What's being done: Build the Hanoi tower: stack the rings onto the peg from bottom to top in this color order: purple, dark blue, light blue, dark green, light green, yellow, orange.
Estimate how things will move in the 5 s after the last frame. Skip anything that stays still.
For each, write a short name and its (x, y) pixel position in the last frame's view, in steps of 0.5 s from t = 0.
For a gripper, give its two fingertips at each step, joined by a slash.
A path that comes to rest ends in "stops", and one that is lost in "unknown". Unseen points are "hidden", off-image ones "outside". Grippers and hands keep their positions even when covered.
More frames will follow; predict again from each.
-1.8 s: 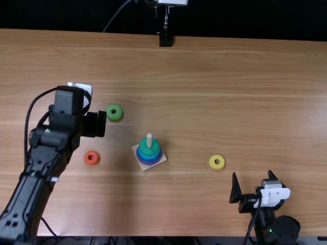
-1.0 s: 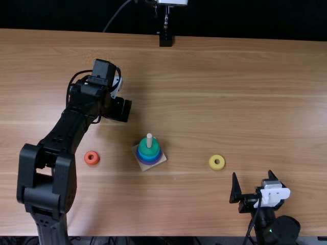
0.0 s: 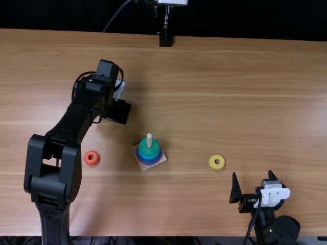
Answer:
robot's left gripper: (100, 110)/(124, 116) (104, 111)/(120, 116) (105, 111)/(120, 116) (100, 109)/(116, 113) (109, 112)/(126, 118) (128, 119)/(145, 127) (134, 125)/(151, 133) (139, 129)/(156, 138) (138, 135)/(154, 145) (136, 141)/(152, 150) (137, 137)/(154, 146)

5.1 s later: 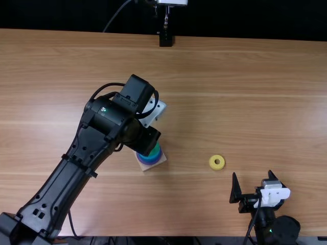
light green ring: hidden (153, 134) (150, 143) stops
robot's left gripper: (138, 136)/(154, 145) (143, 137)/(149, 141) (139, 136)/(152, 144) (109, 118)/(136, 128) (60, 110)/(96, 118) (46, 159)/(84, 163) (55, 175)/(89, 178) (54, 172)/(88, 175) stops

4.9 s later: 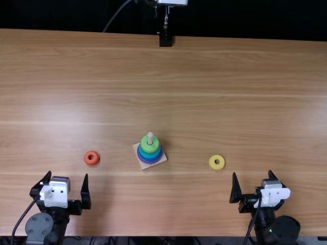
robot's right gripper: (234, 173)/(268, 170) (241, 168)/(278, 166) (251, 145)/(289, 144) (227, 145)/(260, 148) (211, 153)/(241, 155) (207, 155)/(236, 156) (200, 161)/(228, 160) (202, 161)/(225, 160) (204, 160)/(218, 159) (191, 154)/(207, 150) (167, 136)/(184, 130)

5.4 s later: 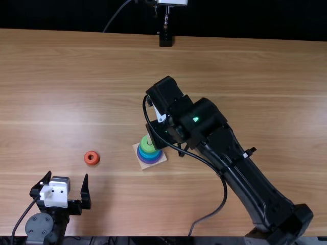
robot's right gripper: (151, 135)/(167, 128) (142, 136)/(158, 128) (140, 137)/(156, 129) (138, 139)/(157, 130) (129, 130)/(158, 119) (172, 95)/(205, 92) (224, 106)/(259, 103) (249, 143)/(285, 145) (242, 164)/(276, 165) (240, 167)/(274, 168) (239, 170)/(273, 171)

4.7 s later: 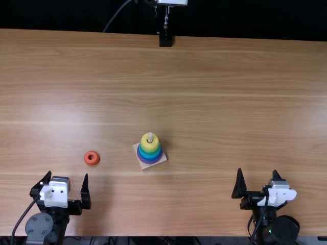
robot's left gripper: (53, 172)/(87, 175) (53, 172)/(87, 175) (53, 172)/(87, 175) (52, 172)/(86, 175) (36, 162)/(74, 162) (44, 169)/(79, 169) (55, 168)/(87, 169) (68, 161)/(99, 165) (74, 150)/(104, 154) (75, 152)/(105, 157) (77, 154)/(106, 158)

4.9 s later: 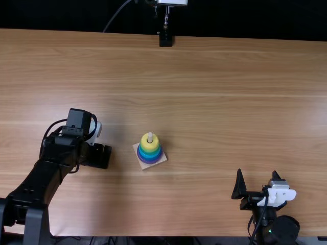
robot's left gripper: (77, 154)/(106, 158) (77, 156)/(106, 160) (77, 157)/(105, 161) (83, 158)/(99, 160) (84, 155)/(98, 157) (81, 142)/(96, 145) (96, 135)/(111, 139) (120, 135)/(135, 141) (133, 127)/(148, 133) (138, 131)/(154, 137) (141, 133)/(156, 139)

